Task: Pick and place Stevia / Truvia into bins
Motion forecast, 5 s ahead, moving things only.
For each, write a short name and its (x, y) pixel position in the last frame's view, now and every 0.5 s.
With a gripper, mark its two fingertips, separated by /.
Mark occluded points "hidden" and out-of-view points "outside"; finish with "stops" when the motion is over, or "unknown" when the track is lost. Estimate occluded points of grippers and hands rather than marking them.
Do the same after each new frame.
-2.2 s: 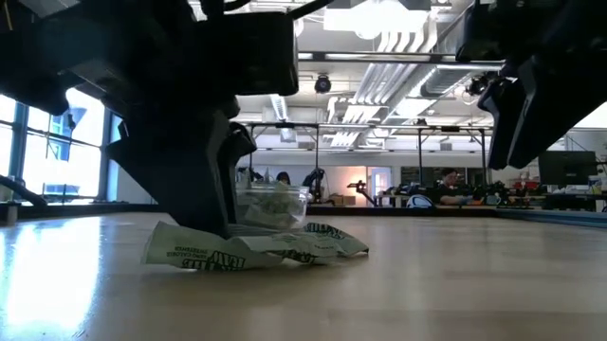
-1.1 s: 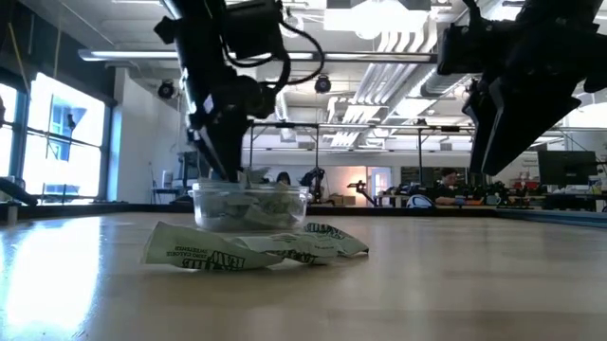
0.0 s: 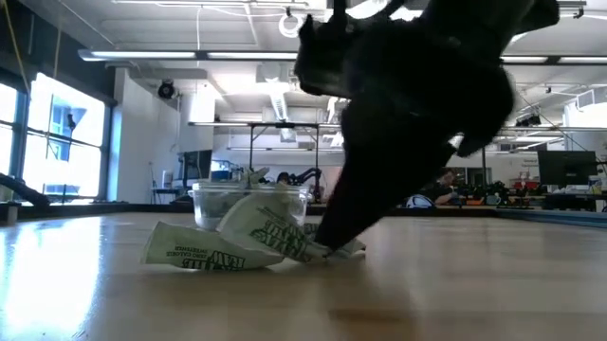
green-and-white Stevia packet: (281, 231) (264, 189) (265, 194) stops
green-and-white Stevia packet: (207, 250) (207, 250) (207, 250) (207, 250) (207, 250) (208, 250) (210, 213) (216, 80) (250, 170) (260, 177) (262, 176)
crumpled Stevia packet: (290, 242) (270, 245) (270, 245) (270, 244) (270, 244) (270, 244) (268, 243) (260, 243) stops
robot's left gripper: outside outside (100, 45)/(102, 10) (120, 57)/(130, 26) (122, 73)/(120, 43) (175, 227)/(151, 227) (193, 259)/(192, 259) (213, 75)/(213, 75) (246, 169)/(246, 169) (249, 177)/(253, 175) (229, 65)/(232, 55)
robot's right gripper: (324, 249)/(328, 242) (267, 189)/(268, 189) (265, 168)/(265, 167) (259, 175)/(262, 174) (315, 141)/(308, 141) (453, 140)/(435, 139) (464, 130)/(451, 133) (410, 134)/(408, 133) (375, 138)/(376, 136) (369, 139)/(369, 138) (321, 134)/(322, 149)

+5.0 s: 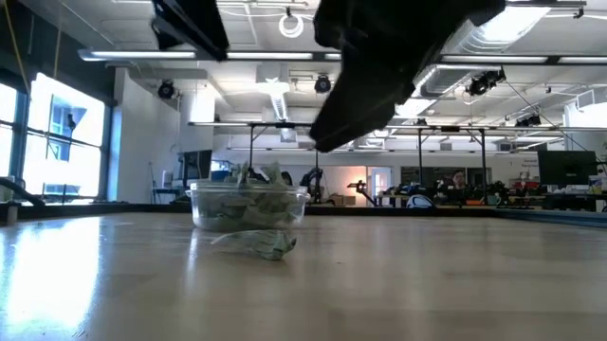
crumpled Stevia packet: (260, 243) (262, 228) (265, 213) (261, 152) (249, 170) stops
robot's left gripper: (229, 65)/(232, 55) (151, 23)/(153, 6) (142, 24)/(144, 8) (136, 25)/(140, 8) (153, 34)/(160, 20) outside outside (132, 13)/(122, 0) (95, 104)/(90, 90) (113, 123)/(111, 113) (117, 72)/(105, 59)
robot's right gripper: (321, 134)/(322, 149) (236, 217)/(260, 212) (273, 247)/(273, 246) (258, 156)/(258, 156) (265, 132)/(270, 134) outside/(353, 12) outside/(473, 15) outside/(497, 15) (503, 77)/(481, 107) stops

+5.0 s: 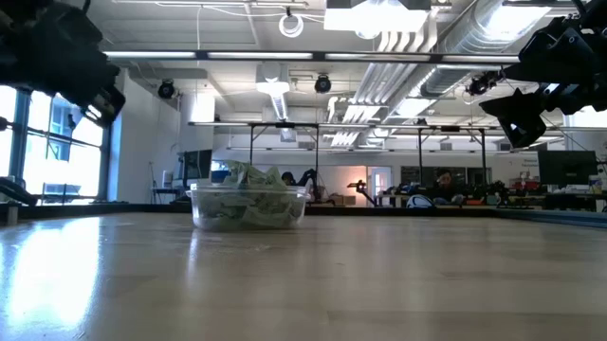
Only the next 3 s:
robot's left gripper: (117, 72)/(105, 59) (136, 64)/(124, 55) (127, 55)/(113, 45) stops

